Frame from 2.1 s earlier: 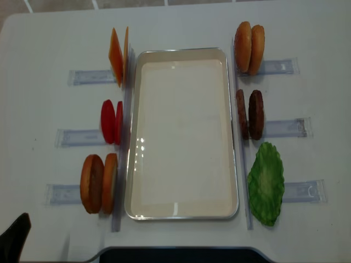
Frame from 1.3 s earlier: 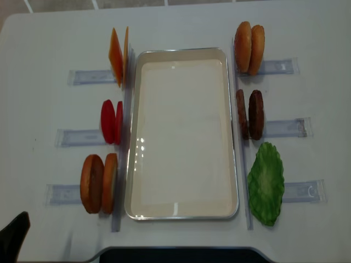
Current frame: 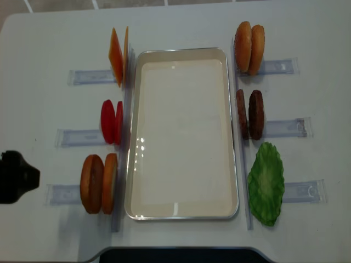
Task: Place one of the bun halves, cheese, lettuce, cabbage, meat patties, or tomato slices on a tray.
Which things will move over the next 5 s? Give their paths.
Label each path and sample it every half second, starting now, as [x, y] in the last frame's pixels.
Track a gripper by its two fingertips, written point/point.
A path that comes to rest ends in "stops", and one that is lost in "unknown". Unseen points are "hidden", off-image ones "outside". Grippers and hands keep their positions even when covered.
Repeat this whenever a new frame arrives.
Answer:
bun half: [110, 184] [110, 184] [110, 184] [110, 184] [110, 184] [110, 184] [110, 184] [109, 184] [109, 183] [106, 181] [104, 178]
black gripper: [39, 176]/[0, 171] [50, 163]/[12, 158] [69, 164]/[33, 162] [87, 166]/[53, 166] [106, 168]/[74, 170] [123, 173]/[92, 173] [128, 177]/[99, 176] [122, 182]/[101, 180] [115, 185]/[102, 183] [110, 182]/[97, 179] [105, 178]/[92, 175]

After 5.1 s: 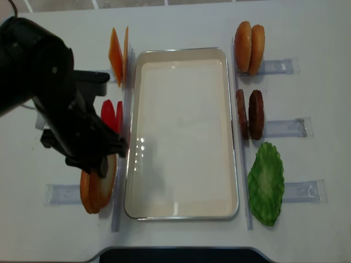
bun half: [103, 178] [129, 164] [154, 151] [176, 141] [183, 145] [190, 149] [191, 151] [187, 154] [185, 155] [183, 158] [183, 159]
black gripper: [104, 177]/[92, 174] [129, 164]/[117, 162] [154, 151]/[143, 150] [175, 141]/[165, 141] [181, 145]/[171, 145] [188, 150]/[178, 149] [192, 152]/[178, 152] [194, 155]/[170, 156] [183, 157]/[159, 157] [170, 158]/[143, 155] [156, 154]/[127, 148]

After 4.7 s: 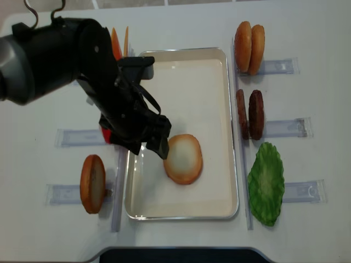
black gripper: [165, 159]/[137, 155] [151, 151]/[121, 144] [137, 142]/[105, 133] [109, 122]/[75, 118] [80, 102]/[44, 102] [56, 96]/[18, 98] [42, 118]/[3, 119] [28, 143]/[0, 146] [20, 174]/[0, 175] [21, 208]/[0, 207] [21, 211]/[0, 208]

